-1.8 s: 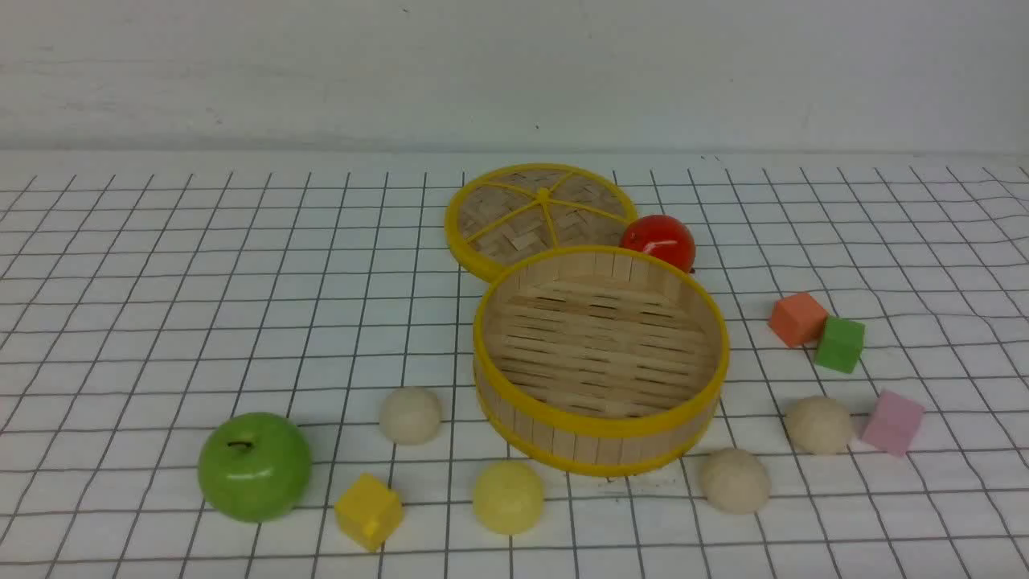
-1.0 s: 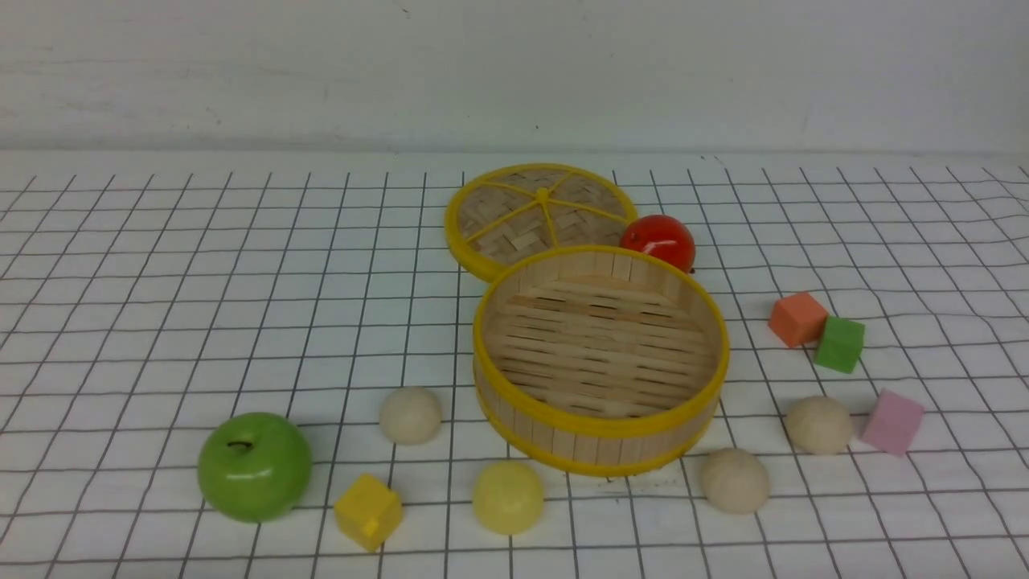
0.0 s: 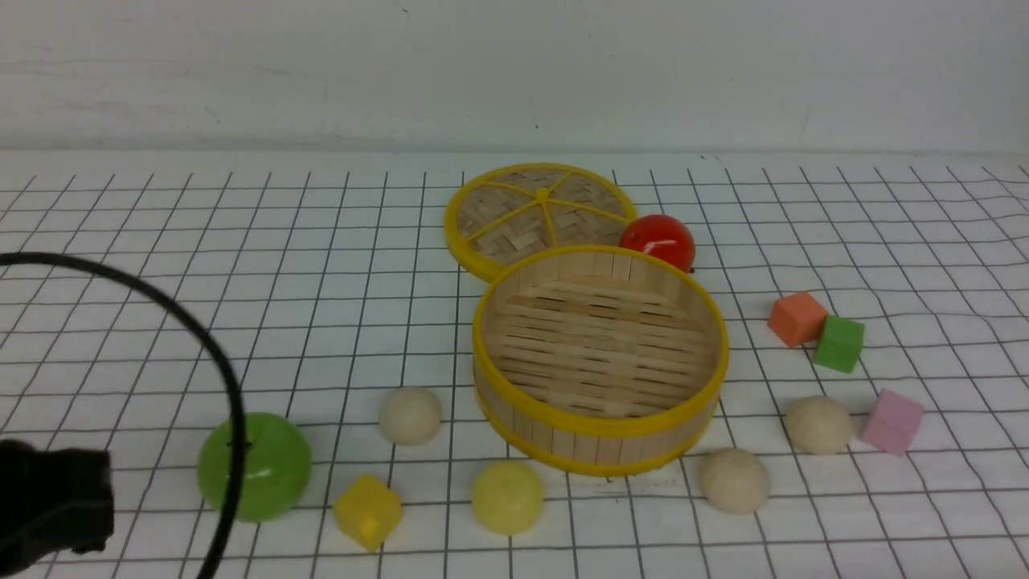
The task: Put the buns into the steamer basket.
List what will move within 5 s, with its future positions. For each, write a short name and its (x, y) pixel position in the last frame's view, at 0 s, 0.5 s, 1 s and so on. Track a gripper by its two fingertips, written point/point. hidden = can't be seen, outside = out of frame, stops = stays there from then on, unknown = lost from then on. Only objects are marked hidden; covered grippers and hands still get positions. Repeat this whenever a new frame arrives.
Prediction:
white bun: (410, 415) (410, 415) (410, 415) (410, 417) (409, 419) (453, 380) (542, 305) (533, 324) hidden hidden hidden
robot's left gripper: (85, 521)/(85, 521) (331, 464)/(331, 464) (393, 393)/(413, 396) (396, 387)/(426, 394) (401, 398)/(425, 404) (413, 380)/(413, 380) (547, 291)/(547, 291) (516, 287)/(564, 296) (505, 467)/(505, 467) (504, 459)/(540, 476) (506, 472)/(531, 485)

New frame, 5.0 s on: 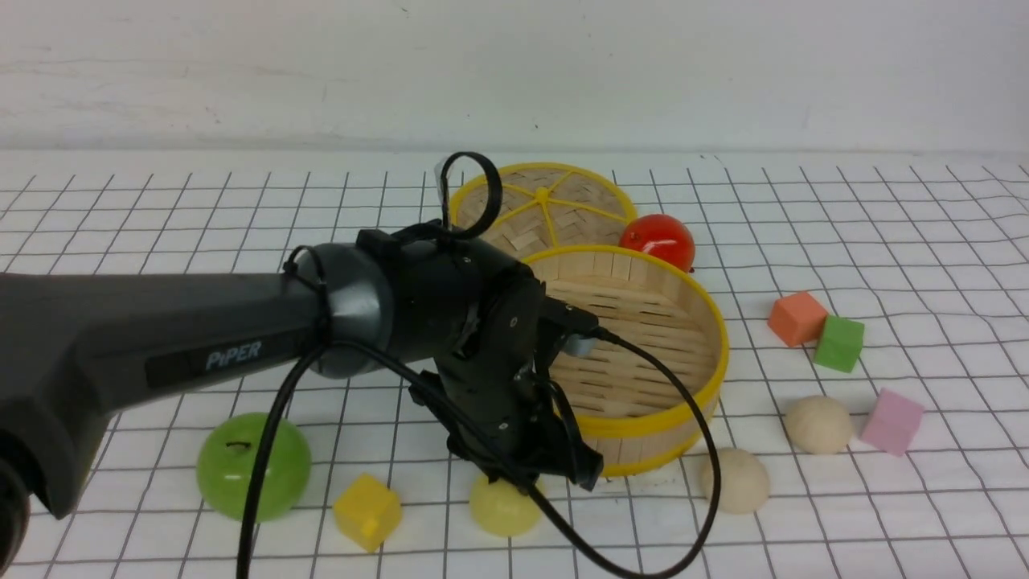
yellow bun: (506, 500) (552, 416) (595, 386) (608, 380) stops
white bun: (735, 481) (735, 481) (735, 481) (735, 481) (735, 481) (735, 481) (735, 481) (735, 481) (736, 482) (738, 486) (699, 323)
robot's left gripper: (506, 472)/(531, 485) (532, 426)/(532, 426) (617, 357)/(620, 358) (585, 311)/(641, 338) (509, 213)/(509, 213) (234, 556)/(234, 556) (215, 576)/(215, 576) (215, 576)/(215, 576) (215, 575)/(215, 575) (215, 575)/(215, 575) (212, 565)/(212, 565)
robot's right gripper: outside outside outside outside outside outside (923, 455)/(926, 455) (750, 467)/(772, 462) (707, 466)/(746, 459) (729, 473)/(732, 472) (707, 313)/(712, 312)

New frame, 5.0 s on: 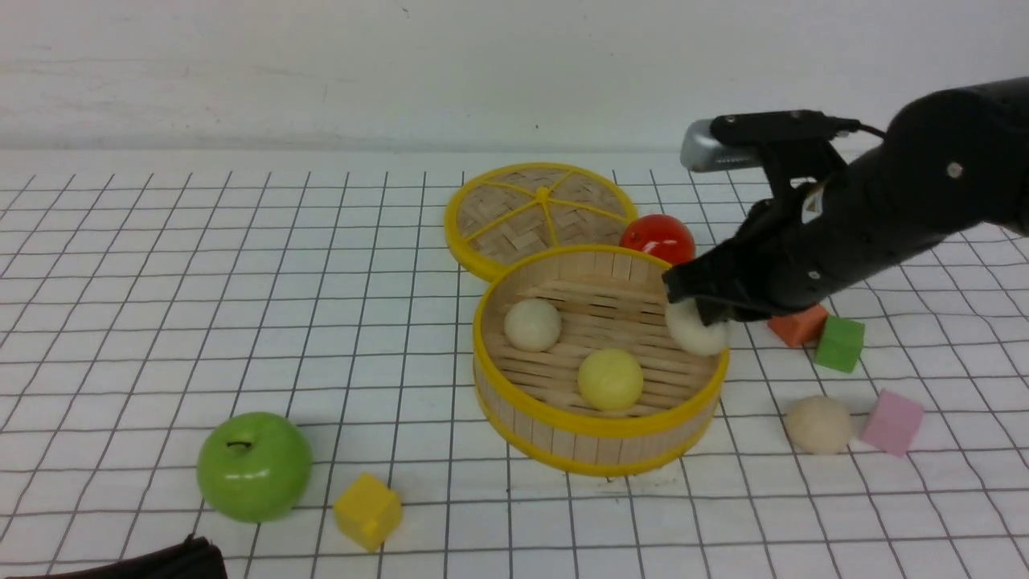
white bun: (699, 323) (680, 333) (661, 343) stops
white bun: (818, 425) (818, 425) (818, 425) (818, 425) (818, 425) (767, 337) (627, 302) (592, 301) stops
robot's right gripper: (707, 313)/(712, 312) (667, 325)/(683, 320) (720, 288)/(775, 276) (806, 393)/(847, 392) (795, 404)/(823, 403) (804, 333)/(807, 333) (601, 258)/(608, 257) (584, 267)/(633, 261) (814, 356)/(815, 356) (975, 441)/(976, 441) outside

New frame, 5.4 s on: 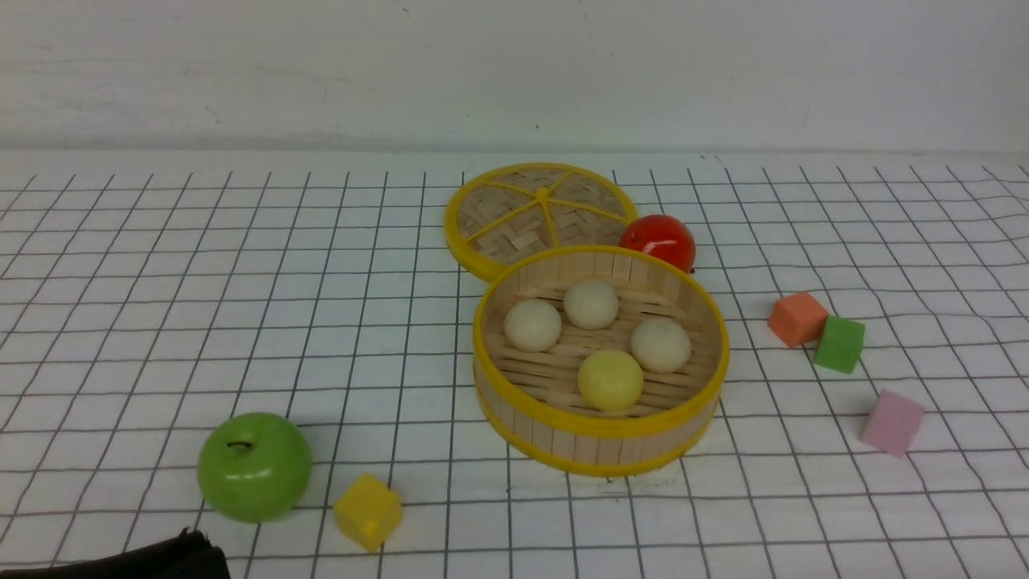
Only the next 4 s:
robot's left gripper: (205, 556)/(218, 569) (205, 556)/(218, 569) (133, 465)/(148, 474) outside outside stops

